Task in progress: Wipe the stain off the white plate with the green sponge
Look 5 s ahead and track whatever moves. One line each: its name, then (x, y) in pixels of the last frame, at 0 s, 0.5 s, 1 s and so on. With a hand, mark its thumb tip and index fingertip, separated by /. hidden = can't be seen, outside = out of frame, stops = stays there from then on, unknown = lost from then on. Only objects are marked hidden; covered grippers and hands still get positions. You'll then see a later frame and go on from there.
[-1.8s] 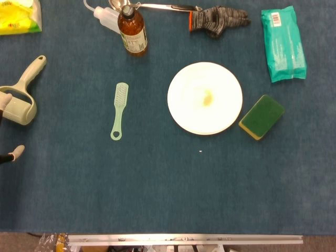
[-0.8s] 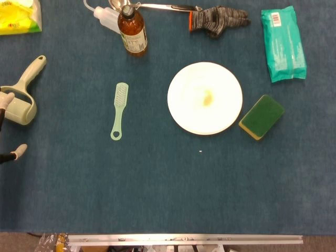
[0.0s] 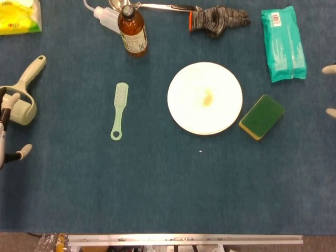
left robot hand: (30, 146)/(18, 94) (37, 145)/(27, 94) (37, 147)/(26, 97) (38, 150)/(26, 100) (38, 151)/(26, 101) (40, 151)/(28, 102) (41, 151)/(29, 103) (41, 152)/(29, 104) stops
right robot hand: (327, 111)/(323, 70) (308, 123)/(291, 88) (304, 122)/(282, 92) (288, 114)/(265, 86) (278, 117)/(255, 90) (278, 120)/(254, 92) (281, 123)/(257, 95) (281, 122)/(258, 94) (277, 121)/(254, 93) (276, 121)/(256, 97) (280, 119)/(263, 95)

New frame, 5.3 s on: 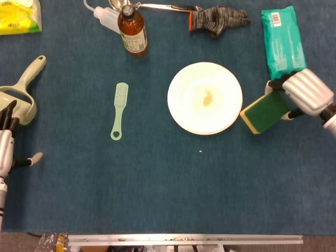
green and yellow sponge: (265, 112) (268, 95) (253, 85) (242, 85) (235, 86) (231, 87) (227, 87) (219, 89) (225, 87) (224, 84) (219, 86)
left robot hand: (41, 154)/(28, 106) (40, 151)/(26, 102) (37, 152)/(22, 104) (35, 152)/(19, 104) (35, 153)/(18, 105) (34, 154)/(16, 107) (35, 155)/(16, 109) (35, 156)/(16, 111) stops
right robot hand: (282, 117)/(267, 93) (283, 103)/(272, 76) (267, 93)/(258, 66) (257, 92)/(246, 67) (251, 91)/(236, 68) (247, 92)/(232, 70) (243, 91)/(228, 70) (235, 91)/(220, 72) (242, 89)/(226, 70) (241, 86)/(224, 68) (237, 87)/(220, 69)

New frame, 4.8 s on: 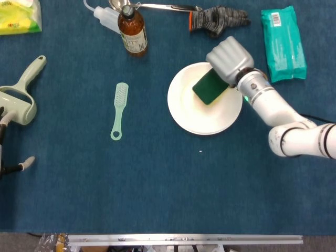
green and yellow sponge: (213, 86) (229, 86) (226, 82) (212, 89) (229, 83) (241, 76) (248, 76) (265, 98) (276, 118) (282, 129) (284, 132)
left robot hand: (34, 158)/(15, 112) (35, 158)/(16, 112) (37, 158)/(19, 113) (33, 160)/(14, 115) (35, 159)/(17, 114) (37, 158)/(18, 112) (37, 155)/(18, 110) (40, 154)/(20, 110) (43, 153)/(26, 108) stops
right robot hand: (230, 86)/(213, 69) (247, 88)/(230, 69) (244, 85)/(226, 65) (229, 89)/(212, 72) (247, 85)/(230, 66) (259, 81)/(241, 58) (268, 83)/(251, 54) (286, 105)/(270, 76) (295, 126)/(282, 98) (300, 136)/(287, 110) (303, 141)/(283, 96)

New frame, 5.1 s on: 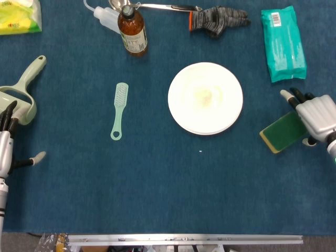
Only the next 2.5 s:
left robot hand: (45, 153)/(28, 107) (46, 145)/(29, 97) (51, 131)/(34, 81) (48, 131)/(29, 80) stops
right robot hand: (304, 142)/(282, 92) (312, 122)/(296, 68) outside outside outside outside

